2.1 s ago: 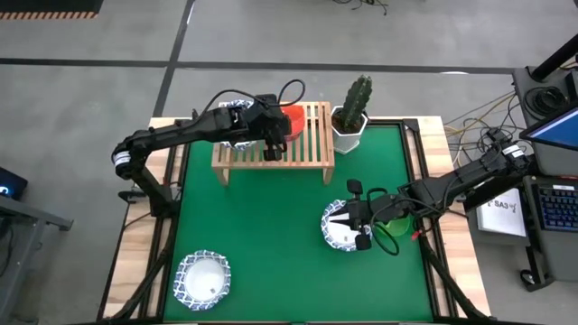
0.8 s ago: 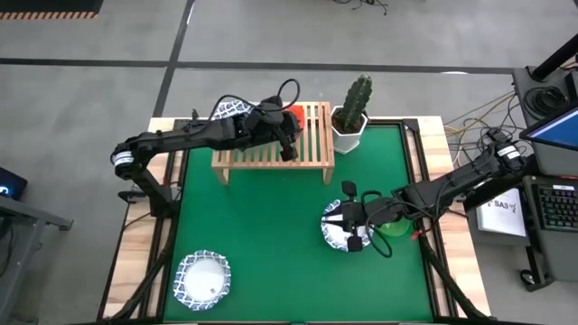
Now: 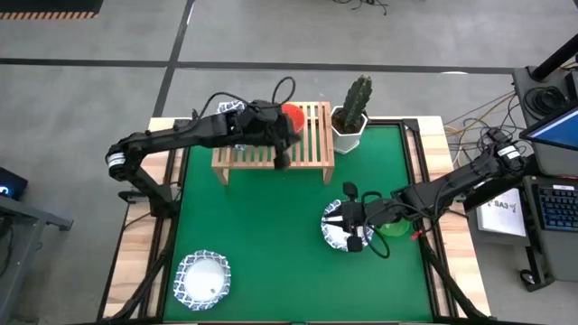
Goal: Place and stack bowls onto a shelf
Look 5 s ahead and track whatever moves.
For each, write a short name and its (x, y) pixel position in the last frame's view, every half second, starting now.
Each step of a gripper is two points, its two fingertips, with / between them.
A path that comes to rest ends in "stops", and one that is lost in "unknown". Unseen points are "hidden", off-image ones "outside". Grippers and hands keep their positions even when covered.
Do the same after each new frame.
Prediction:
blue and white patterned bowl: (347, 225) (347, 225) (347, 225) (347, 225) (345, 229) (343, 237) (340, 245) (305, 213) (258, 149) (239, 118) (239, 121)
robot's left gripper: (301, 136)/(301, 138) (301, 199)/(301, 199) (308, 234)/(308, 234) (315, 248)/(315, 248) (335, 242)/(333, 250) (334, 238)/(333, 246) (329, 257)/(329, 257) (295, 248)/(295, 248) (249, 169)/(249, 169) (234, 130)/(234, 130) (237, 128)/(238, 130)
robot's right gripper: (324, 222)/(324, 218) (334, 228)/(334, 225) (348, 227)/(348, 224) (373, 219)/(374, 216) (366, 240)/(366, 237) (365, 251)/(364, 248) (362, 247)/(361, 244) (354, 245)/(354, 242) (351, 240)/(351, 237) (345, 229)/(345, 226) (345, 225)/(346, 221)

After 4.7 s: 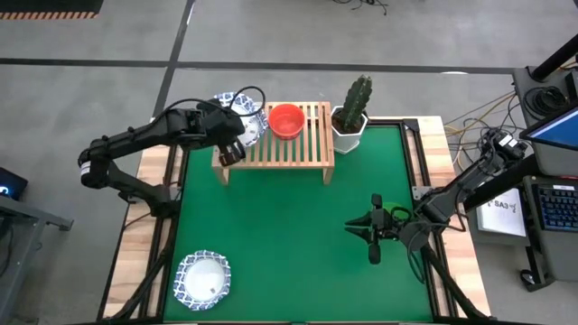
translucent green bowl: (393, 219) (393, 219) (393, 219) (393, 219) (393, 219) (393, 219) (393, 219) (375, 208) (331, 180) (295, 149) (286, 107)
robot's left gripper: (233, 130)/(233, 130) (237, 126)/(239, 132) (240, 133)/(245, 145) (243, 155)/(247, 167) (245, 176)/(248, 189) (245, 189)/(247, 202) (246, 189)/(248, 201) (255, 193)/(256, 206) stops
robot's right gripper: (345, 229)/(345, 226) (344, 222)/(345, 219) (343, 218)/(344, 215) (336, 203)/(337, 201) (357, 222)/(359, 222) (373, 223)/(379, 221) (371, 224)/(378, 222) (367, 231)/(367, 231) (319, 232)/(319, 232) (292, 163)/(292, 163) (282, 124)/(282, 124)

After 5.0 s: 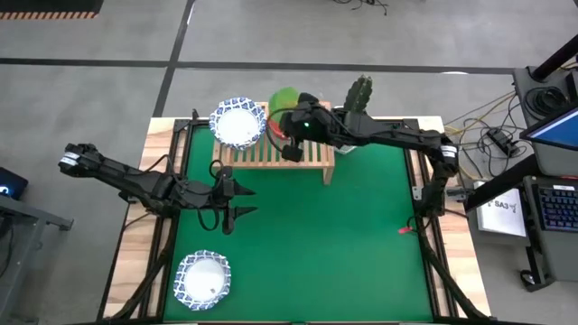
translucent green bowl: (286, 107) (286, 112) (286, 118) stops
blue and white patterned bowl: (201, 280) (201, 280) (201, 280) (201, 280) (201, 280) (201, 280) (221, 265) (264, 187) (245, 129) (238, 121) (238, 121)
robot's left gripper: (256, 194)/(257, 207) (256, 195)/(257, 207) (255, 202)/(257, 214) (252, 249)/(255, 257) (225, 279)/(233, 289) (220, 289)/(228, 296) (219, 287)/(220, 287) (271, 225)/(271, 225) (261, 135)/(261, 135) (249, 122)/(250, 123) (246, 121)/(253, 131)
robot's right gripper: (282, 124)/(282, 124) (279, 126)/(281, 121) (293, 156)/(295, 150) (314, 212)/(313, 205) (322, 217)/(322, 211) (325, 226)/(324, 219) (330, 239)/(328, 233) stops

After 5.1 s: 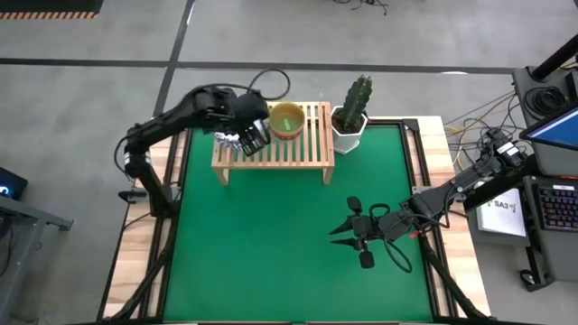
robot's left gripper: (245, 118)/(253, 130) (260, 161)/(263, 174) (251, 196)/(252, 205) (240, 189)/(240, 195) (234, 192)/(234, 193) (237, 196)/(237, 196) (241, 199)/(241, 200) (243, 202)/(243, 203) (245, 205)/(245, 206) stops
robot's right gripper: (331, 241)/(330, 235) (335, 241)/(333, 235) (357, 218)/(356, 212) (371, 187)/(371, 182) (384, 186)/(384, 182) (377, 199)/(376, 196) (370, 204)/(369, 201) stops

